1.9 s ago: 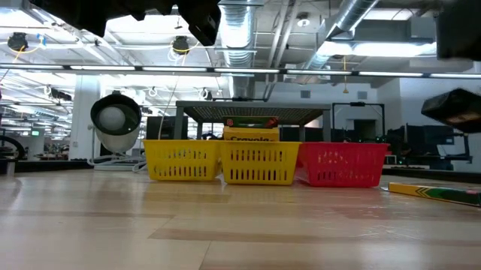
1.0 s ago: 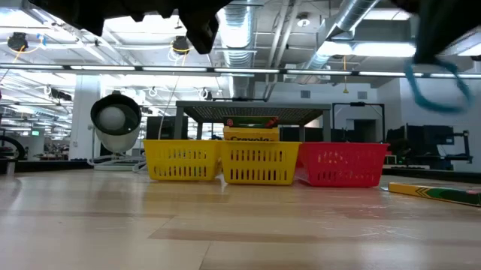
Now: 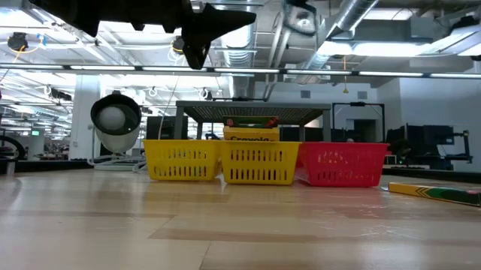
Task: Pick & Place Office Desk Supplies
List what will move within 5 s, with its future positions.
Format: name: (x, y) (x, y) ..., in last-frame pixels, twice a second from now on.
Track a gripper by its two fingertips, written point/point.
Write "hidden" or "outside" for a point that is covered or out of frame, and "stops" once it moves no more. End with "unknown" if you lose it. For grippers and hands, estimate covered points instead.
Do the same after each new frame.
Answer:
blue rubber band: (299, 16) (267, 11) (262, 11) (259, 16) (259, 17) (232, 23) (204, 28) (183, 47) (171, 85) (184, 109) (196, 133)
robot's left gripper: (254, 15)/outside (254, 17)/outside (254, 20)/outside (254, 10)/(254, 8) (254, 9)/(254, 9) (254, 10)/(254, 9) (218, 32)/(217, 31) (171, 29)/(171, 28) (175, 69)/(175, 69) (198, 107)/(198, 107) (201, 137)/(201, 137)
robot's right gripper: (294, 7)/(294, 7) outside outside outside outside outside outside outside outside outside outside

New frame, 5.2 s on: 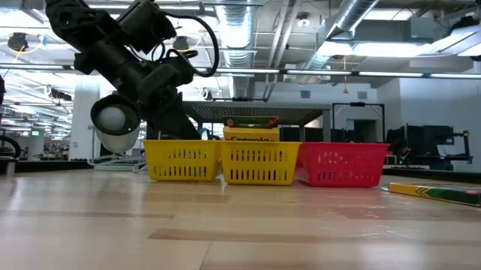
blue rubber band: (201, 143) (196, 150) (190, 157) stops
Crayola 8-crayon box: (442, 194) (442, 194) (442, 194) (442, 194) (442, 194) (439, 194) (436, 194) (367, 197) (314, 196) stops
robot's left gripper: (199, 141)/(199, 141) (201, 138)/(203, 136) (206, 118)/(209, 110) (214, 37)/(209, 22) (231, 53)/(226, 44) (238, 40)/(228, 26) (234, 37)/(220, 16) (238, 63)/(219, 37) (221, 82)/(198, 54) (249, 73)/(237, 56) (292, 143)/(289, 139)
robot's right gripper: outside outside outside outside (428, 35)/(419, 57) outside/(479, 155) outside (423, 170)/(411, 196) (321, 71)/(311, 114) (336, 122)/(329, 141) (396, 114)/(385, 127)

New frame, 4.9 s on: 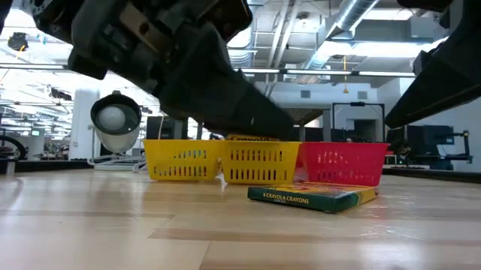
Crayola 8-crayon box: (314, 196) (314, 196) (314, 196) (314, 196) (324, 197) (333, 198) (335, 198) (335, 198) (337, 198) stops
robot's left gripper: (290, 130)/(286, 124) (291, 146)/(289, 144) (292, 148)/(292, 148) (280, 169)/(280, 169) (278, 203)/(278, 203) (270, 224)/(270, 224) (273, 178)/(273, 178) (289, 161)/(289, 161) (287, 169)/(287, 169) (286, 198)/(286, 198) (282, 203)/(282, 203)
robot's right gripper: (391, 113)/(382, 126) (395, 118)/(385, 130) (395, 120)/(385, 130) (396, 122)/(386, 132) (396, 122)/(386, 132) (399, 140)/(395, 144) (398, 143)/(396, 146) (398, 143)/(396, 146) (398, 143)/(396, 146) (398, 144)/(396, 146) (393, 145)/(393, 148)

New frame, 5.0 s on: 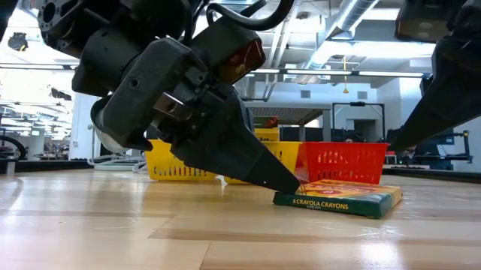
robot's left gripper: (282, 203)/(282, 203) (277, 209)/(277, 209) stops
robot's right gripper: (394, 145)/(394, 148) (396, 157)/(397, 157) (397, 168)/(399, 166) (401, 158)/(401, 165) (409, 116)/(401, 145) (405, 140)/(399, 169) (394, 164)/(390, 188) (394, 174)/(391, 197) (392, 177)/(389, 198) (399, 195)/(398, 208) (394, 192)/(393, 204)

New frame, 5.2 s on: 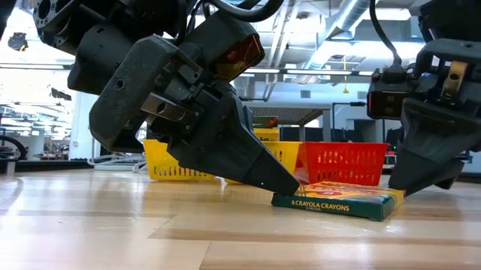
Crayola 8-crayon box: (340, 200) (341, 199) (342, 199) (373, 204) (377, 187) (366, 133) (340, 82) (304, 52) (278, 73) (262, 96) (256, 99)
robot's left gripper: (275, 211)/(275, 211) (275, 211)/(275, 211) (281, 205)/(280, 206) (291, 143)/(279, 131) (281, 120)/(260, 90) (281, 121)/(260, 91) (275, 27)/outside (243, 0)/outside outside outside outside
robot's right gripper: (397, 195)/(396, 203) (399, 199)/(398, 202) (401, 202)/(401, 202) (406, 202)/(406, 202) (406, 171)/(406, 171) (409, 81)/(409, 81) (377, 34)/(377, 34) (337, 17)/(337, 17) (299, 40)/(299, 41) (279, 64)/(279, 64) (270, 60)/(270, 60)

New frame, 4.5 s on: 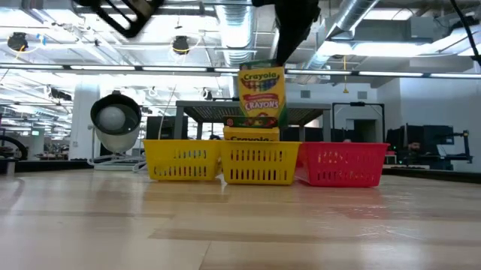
Crayola 8-crayon box: (262, 96) (256, 99) (251, 102) (250, 102) (256, 133) (254, 149) stops
robot's right gripper: (279, 64)/(279, 64) (270, 60)/(270, 60) (269, 69)/(269, 69) (269, 69)/(269, 69) (271, 99)/(271, 99) (270, 100)/(270, 100) (271, 95)/(270, 97) outside/(264, 5) outside outside outside

